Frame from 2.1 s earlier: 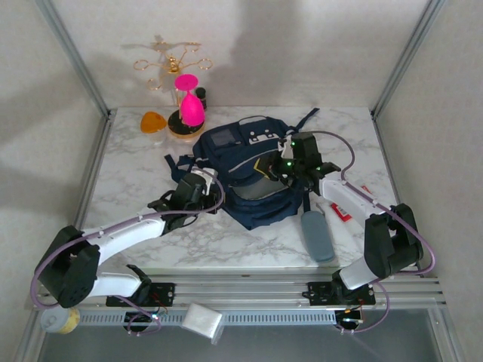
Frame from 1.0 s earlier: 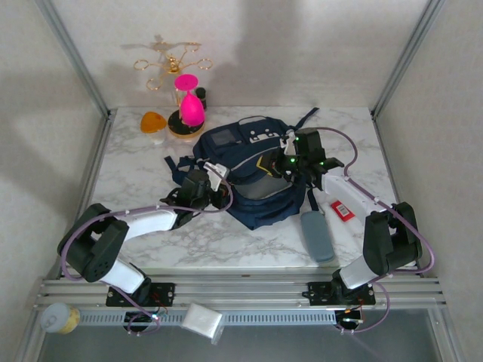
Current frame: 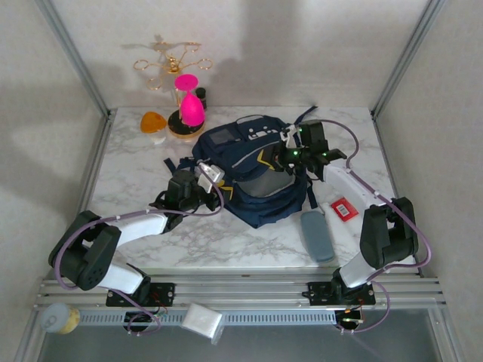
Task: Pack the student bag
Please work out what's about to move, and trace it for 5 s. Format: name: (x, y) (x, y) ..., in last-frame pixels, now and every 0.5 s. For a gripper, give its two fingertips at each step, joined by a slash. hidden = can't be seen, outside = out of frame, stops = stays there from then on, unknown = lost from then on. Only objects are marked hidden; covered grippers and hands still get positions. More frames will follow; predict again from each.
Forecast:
grey-blue pencil case: (318, 237) (318, 237) (318, 237) (318, 237) (318, 237) (317, 237) (314, 237) (311, 237) (306, 231) (311, 214) (318, 198)
left gripper: (232, 189)/(229, 198) (236, 185)/(234, 193) (241, 182)/(238, 189) (233, 179)/(231, 187) (226, 177)/(225, 184) (227, 180)/(227, 187) (262, 202)/(261, 211) (296, 225)/(296, 235) (299, 223)/(298, 233) (303, 217)/(301, 227) (281, 201)/(273, 213)
right gripper: (258, 158)/(269, 167) (259, 156)/(270, 165) (260, 155)/(271, 164) (261, 159)/(274, 169) (263, 164)/(278, 175) (267, 172)/(285, 185) (284, 193)/(304, 212) (301, 215)/(324, 239) (309, 224)/(319, 235) (317, 213)/(322, 218) (323, 198)/(327, 203)

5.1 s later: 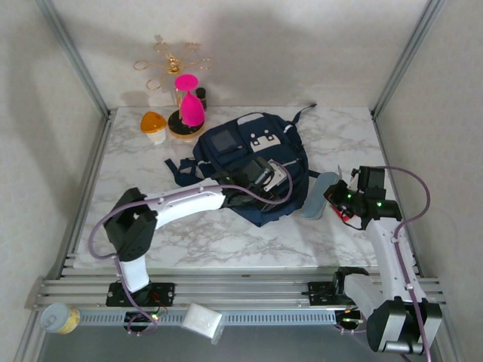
navy blue backpack: (252, 166) (252, 164) (251, 162) (250, 161) (250, 163) (250, 164) (252, 162) (252, 161) (255, 157) stops
grey-blue pencil case: (319, 195) (317, 189) (314, 182) (295, 172) hidden hidden hidden hidden hidden hidden hidden
left gripper: (275, 198)/(266, 210) (273, 180)/(266, 190) (271, 163)/(266, 170) (269, 152)/(265, 158) (270, 147)/(267, 155) (271, 141)/(269, 150) (269, 155)/(267, 165) (236, 154)/(237, 164) (233, 160)/(235, 169) (230, 158)/(233, 167) (225, 154)/(228, 162)
right gripper: (325, 195)/(328, 200) (323, 188)/(327, 193) (322, 181)/(325, 187) (303, 172)/(307, 178) (275, 158)/(278, 165) (272, 156)/(279, 167) (288, 163)/(296, 175) (268, 183)/(279, 192) (273, 173)/(282, 180) (257, 166)/(263, 172) (233, 162)/(237, 167)

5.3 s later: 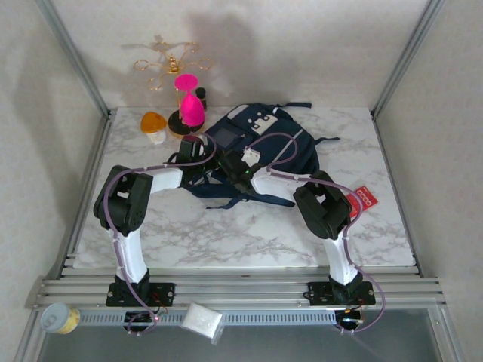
navy blue backpack: (257, 155) (257, 155) (257, 155) (256, 154) (256, 154) (253, 154) (247, 155) (247, 155) (247, 155) (232, 168) (225, 170)
left gripper: (223, 152)/(226, 159) (223, 152)/(226, 159) (223, 152)/(226, 159) (227, 156)/(228, 165) (242, 169)/(236, 185) (234, 167)/(233, 179) (223, 164)/(227, 171) (248, 181)/(241, 198) (247, 183)/(244, 194) (209, 187)/(212, 192) (201, 179)/(205, 184)
right gripper: (219, 160)/(222, 164) (226, 161)/(228, 166) (240, 168)/(241, 174) (249, 182)/(250, 190) (250, 185)/(251, 192) (255, 189)/(255, 195) (260, 194)/(261, 200) (259, 194)/(260, 200) (257, 194)/(259, 200) (265, 197)/(266, 203) (246, 200)/(249, 207)

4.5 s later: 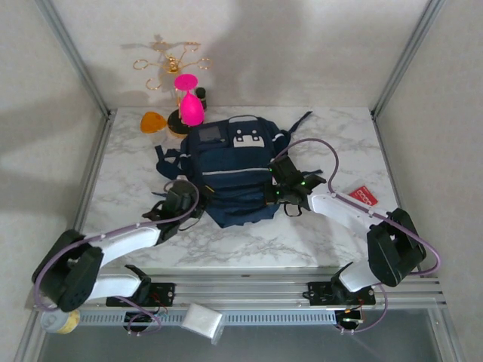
navy blue backpack: (232, 168) (225, 170) (222, 170) (221, 171) (217, 172) (203, 174) stops
white cup with orange lid: (154, 127) (154, 125) (154, 124) (154, 123) (154, 121) (153, 113) stops
left gripper: (209, 187)/(212, 192) (201, 179)/(205, 184) (215, 183)/(218, 189) (220, 187)/(223, 192) (208, 186)/(212, 192) (185, 188)/(189, 193) (178, 190)/(180, 197) (183, 187)/(180, 199) (182, 183)/(179, 197) stops
right gripper: (265, 197)/(266, 203) (246, 200)/(249, 207) (240, 202)/(243, 210) (240, 200)/(243, 209) (242, 198)/(246, 206) (246, 195)/(250, 202) (234, 194)/(238, 201) (221, 201)/(225, 209) (217, 205)/(224, 209) (222, 201)/(235, 188) (220, 213)/(228, 202)

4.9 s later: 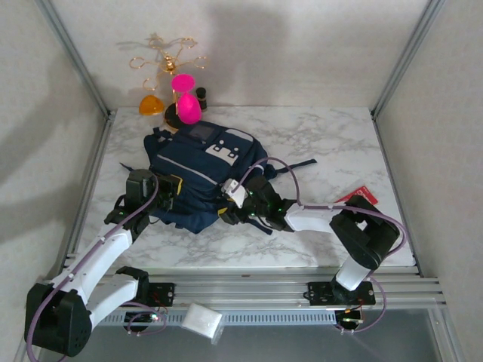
left gripper: (182, 180)/(178, 193) (181, 179)/(178, 193) (181, 179)/(178, 193) (181, 179)/(178, 192) (181, 179)/(178, 192) (181, 179)/(178, 192) (180, 178)/(177, 192) (179, 178)/(176, 191) (175, 178)/(172, 191) (165, 180)/(161, 194) (165, 181)/(161, 194)
right gripper: (219, 213)/(227, 200) (223, 216)/(232, 208) (226, 203)/(232, 194) (221, 210)/(227, 200) (223, 204)/(230, 194) (220, 205)/(225, 197) (215, 205)/(221, 198) (213, 201)/(218, 195) (219, 195)/(224, 192) (234, 187)/(237, 186) (220, 193)/(225, 191)

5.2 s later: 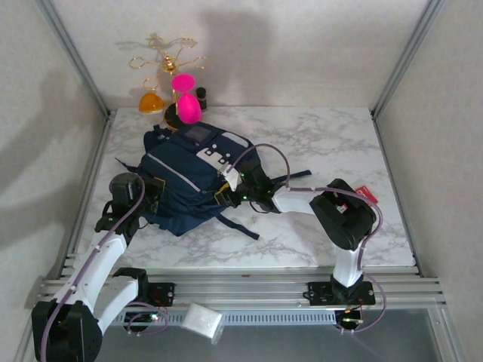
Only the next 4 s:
left gripper: (165, 182)/(162, 195) (165, 182)/(162, 195) (165, 183)/(162, 195) (163, 178)/(159, 189) (176, 173)/(173, 186) (197, 181)/(196, 192) (215, 194)/(216, 204) (221, 196)/(222, 205) (228, 193)/(226, 200)
right gripper: (215, 195)/(220, 192) (216, 193)/(221, 191) (229, 183)/(233, 188) (228, 176)/(231, 186) (213, 170)/(217, 181) (209, 167)/(213, 177) (212, 167)/(217, 176) (213, 167)/(219, 176) (212, 167)/(221, 177)

